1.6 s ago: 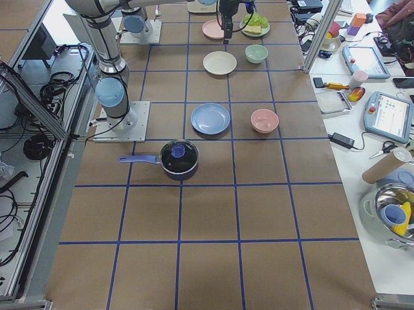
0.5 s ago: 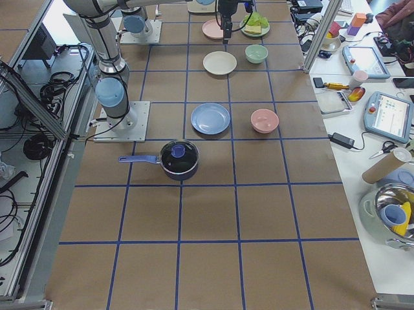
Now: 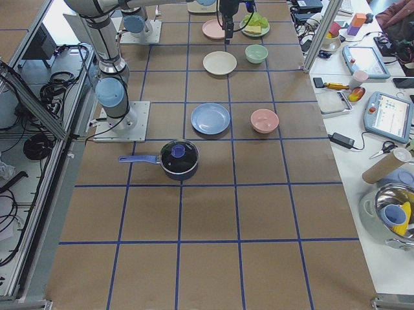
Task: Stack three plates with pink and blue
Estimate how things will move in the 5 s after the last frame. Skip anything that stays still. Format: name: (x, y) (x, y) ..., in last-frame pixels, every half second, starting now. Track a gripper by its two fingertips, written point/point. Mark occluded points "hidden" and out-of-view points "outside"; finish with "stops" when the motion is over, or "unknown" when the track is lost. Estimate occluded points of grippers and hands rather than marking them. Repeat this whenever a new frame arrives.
robot's left gripper: outside outside outside outside outside/(219, 7) (215, 22)/(216, 29) (216, 30)/(217, 37) (217, 35)/(218, 40) (218, 37)/(218, 38) (220, 34)/(220, 35) (222, 32)/(222, 32)
robot's right gripper: (225, 31)/(227, 43) (226, 30)/(228, 43) (226, 31)/(228, 43) (226, 31)/(228, 43) (226, 31)/(228, 44) (226, 31)/(228, 44) (225, 30)/(228, 43) (225, 33)/(229, 45) (227, 40)/(233, 52) (225, 49)/(230, 62) (226, 65)/(231, 79)

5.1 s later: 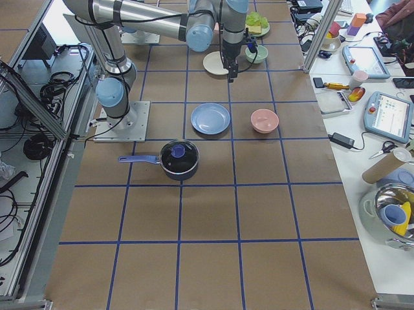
pink plate: hidden hidden (223, 44) (222, 52) (220, 56) (220, 59) stops
robot's left gripper: (222, 32)/(222, 33) (223, 37)/(222, 38) (223, 52)/(223, 53) (220, 64)/(220, 65) (220, 67)/(220, 68) (221, 68)/(221, 69) (222, 69)/(222, 70) (222, 65)/(222, 71) (227, 45)/(227, 58) (229, 11)/(229, 23) outside
robot's right gripper: (226, 69)/(231, 82) (223, 98)/(228, 111) (217, 112)/(221, 125) (216, 121)/(220, 133) (216, 126)/(220, 137) (216, 131)/(218, 140) (215, 133)/(217, 141) (215, 133)/(217, 141) (215, 134)/(216, 139) (216, 134)/(217, 137) (220, 134)/(220, 135)

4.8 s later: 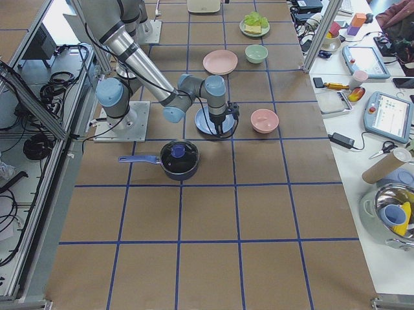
blue plate: (214, 121) (218, 119) (221, 117) (226, 112) (229, 101) (230, 86) (231, 71) (228, 66) (226, 62) stops
robot's left gripper: outside/(227, 2) outside outside outside stops
robot's right gripper: (219, 134)/(219, 136) (222, 133)/(222, 134) (226, 130)/(226, 131) (230, 125)/(230, 126) (234, 113)/(234, 114) (234, 98)/(234, 99) (231, 84)/(231, 85) (226, 74)/(226, 75) (226, 70)/(226, 70) stops

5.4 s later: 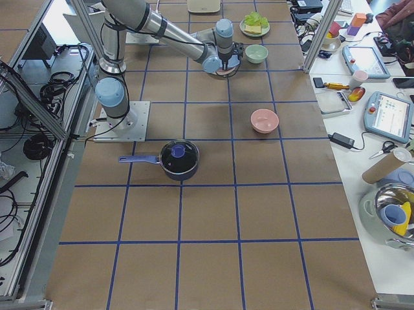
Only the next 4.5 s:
robot's right gripper: (225, 68)/(225, 69) (222, 69)/(222, 70) (225, 64)/(225, 70) (234, 54)/(234, 67) (247, 49)/(249, 62) (258, 50)/(264, 61) (257, 52)/(263, 63) (241, 43)/(246, 55) (230, 34)/(234, 46) (228, 29)/(231, 43)

